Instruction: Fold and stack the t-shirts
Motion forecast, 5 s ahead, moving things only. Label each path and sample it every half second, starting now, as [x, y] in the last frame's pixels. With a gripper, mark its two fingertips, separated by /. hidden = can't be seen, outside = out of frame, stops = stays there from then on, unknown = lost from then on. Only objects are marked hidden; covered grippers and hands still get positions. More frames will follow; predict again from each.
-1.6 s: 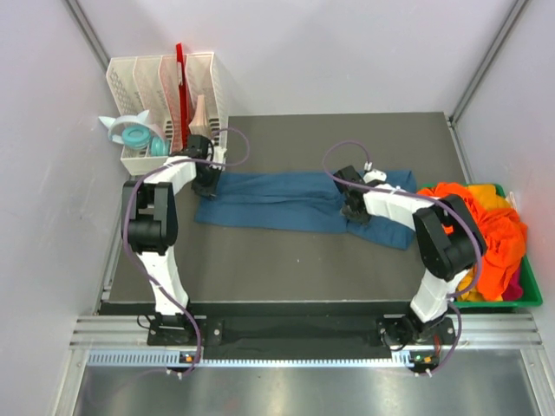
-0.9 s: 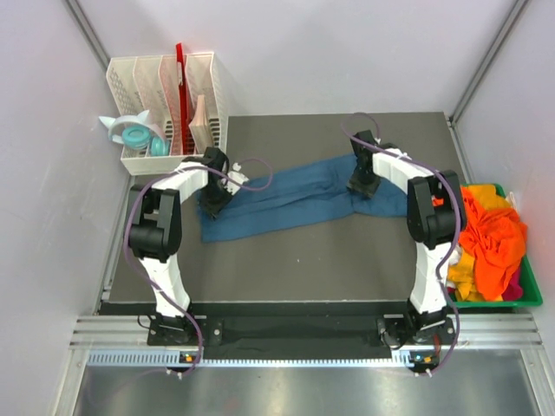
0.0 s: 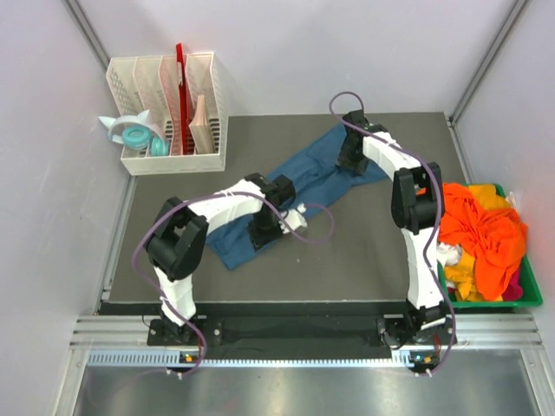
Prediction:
blue t-shirt: [297, 192] [295, 191] [295, 191] [294, 189] [294, 187] [296, 186] [297, 185] [297, 185] [297, 185] [304, 211] [306, 226]
robot's left gripper: [256, 250]/[256, 250] [221, 201]/[221, 201] [218, 215]/[218, 215] [215, 233]/[215, 233] [229, 255]/[229, 255] [236, 210]/[236, 210] [222, 211]/[222, 211] [225, 213]/[225, 213] [225, 217]/[225, 217] [228, 220]/[228, 220] [230, 220]/[231, 220]
robot's right gripper: [340, 170]/[352, 175] [348, 161]/[363, 168] [346, 193]/[359, 200] [345, 182]/[357, 188] [338, 171]/[351, 175] [344, 158]/[360, 163] [284, 251]/[299, 250] [256, 270]/[271, 268] [268, 274]/[268, 274] [299, 312]/[299, 312] [292, 300]/[324, 308]

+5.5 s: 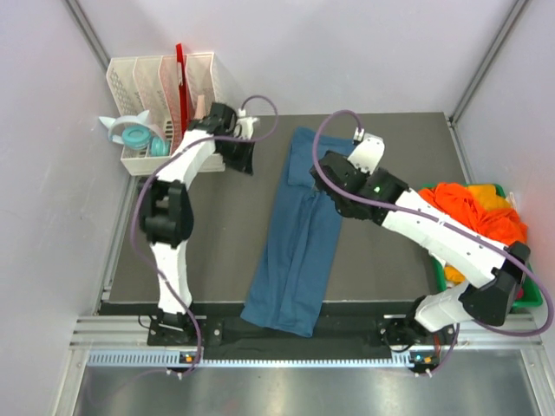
blue t-shirt: [306, 227] [306, 227] [305, 227] [301, 224] [291, 217] [281, 210] [277, 206] stops
robot's left gripper: [249, 173]/[252, 174] [289, 171]/[297, 176] [280, 166]/[289, 170] [282, 168]/[285, 170] [279, 168]/[279, 168] [245, 157]/[245, 157] [229, 158]/[251, 160] [215, 197]/[237, 202] [216, 212]/[236, 218] stops
robot's right gripper: [326, 178]/[359, 189] [344, 186]/[378, 192] [338, 192]/[371, 198] [340, 198]/[372, 205] [341, 201]/[373, 209] [340, 206]/[371, 214] [328, 209]/[360, 214] [303, 251]/[321, 250] [285, 249]/[302, 248] [279, 280]/[293, 278] [283, 287]/[295, 287]

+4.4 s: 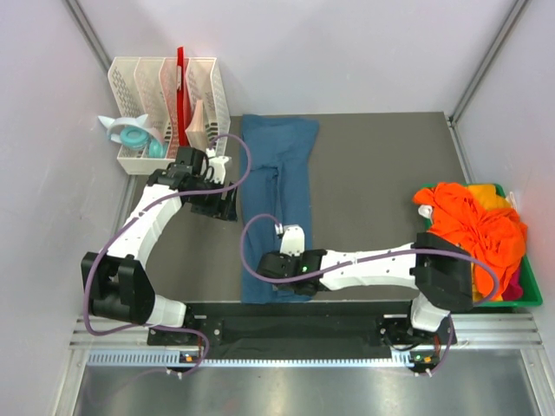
robot's right gripper: [279, 278]/[292, 276] [285, 287]/[297, 286] [285, 287]/[286, 287] [265, 279]/[266, 278] [252, 277]/[272, 272] [294, 224]/[295, 224] [283, 228]/[283, 228] [265, 230]/[265, 230] [254, 233]/[255, 233] [269, 202]/[272, 202] [275, 248]/[275, 247]

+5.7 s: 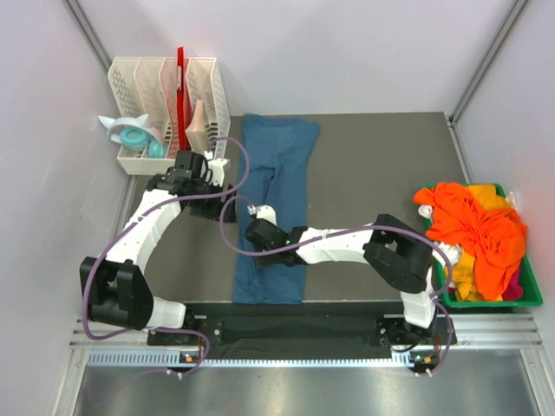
blue t-shirt: [274, 207] [274, 207] [274, 207] [277, 208] [286, 212] [292, 215] [300, 217] stops
robot's left gripper: [215, 216]/[236, 221] [216, 216]/[237, 221] [216, 216]/[237, 221] [216, 217]/[237, 221] [218, 219]/[238, 223] [232, 186]/[250, 189] [231, 195]/[251, 199] [226, 190]/[246, 196] [222, 196]/[243, 202] [223, 198]/[244, 202] [223, 201]/[244, 206]
robot's right gripper: [257, 258]/[262, 257] [289, 223]/[306, 222] [299, 228]/[313, 227] [303, 226]/[303, 227] [319, 229]/[320, 229] [333, 229]/[334, 230] [323, 219]/[346, 225] [323, 152]/[340, 156] [323, 155]/[341, 158] [314, 162]/[332, 164] [316, 165]/[322, 166]

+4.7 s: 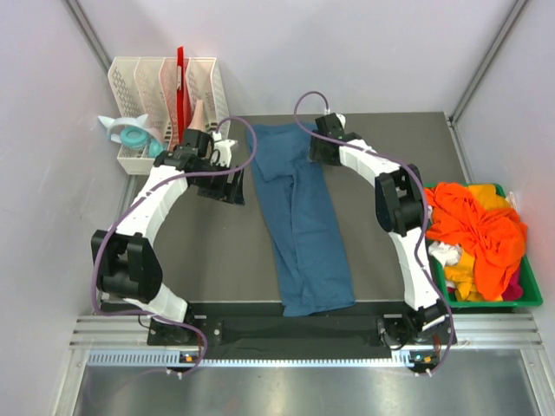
blue t-shirt: [300, 218] [300, 218] [312, 212] [329, 201] stops
robot's left gripper: [223, 198]/[244, 203] [223, 201]/[244, 206] [224, 203]/[244, 207] [225, 205]/[245, 209] [243, 217]/[261, 225] [263, 229]/[279, 238] [279, 236]/[294, 248] [285, 229]/[302, 240] [294, 231]/[295, 231] [282, 230]/[282, 230] [216, 168]/[226, 170]
robot's right gripper: [311, 161]/[327, 163] [319, 166]/[319, 166] [337, 163]/[338, 163] [350, 153]/[365, 159] [313, 156]/[338, 158] [335, 217]/[343, 219] [339, 211]/[353, 215] [344, 220]/[356, 223] [340, 221]/[350, 224] [337, 220]/[347, 223] [340, 202]/[360, 207]

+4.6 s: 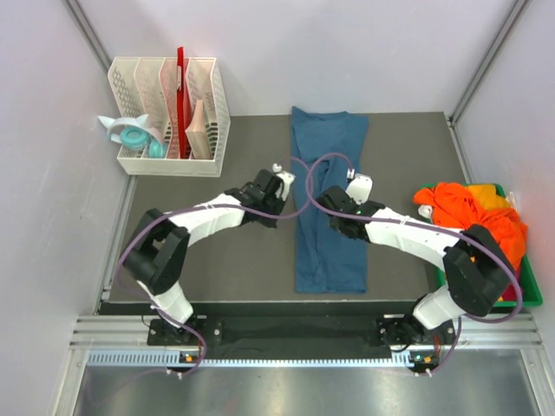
robot's left gripper: [275, 221]/[275, 221] [196, 178]/[207, 180] [202, 211]/[213, 213] [187, 204]/[214, 203] [180, 203]/[208, 199] [180, 203]/[207, 199] [183, 200]/[211, 197] [250, 182]/[282, 178] [290, 248]/[306, 248] [284, 264]/[300, 265] [301, 267]/[301, 267]
robot's right gripper: [337, 219]/[348, 222] [343, 198]/[364, 203] [358, 198]/[381, 205] [363, 203]/[385, 210] [354, 201]/[377, 206] [354, 213]/[377, 215] [357, 215]/[381, 215] [357, 215]/[382, 215] [360, 219]/[385, 221] [363, 225]/[388, 227] [346, 218]/[369, 217]

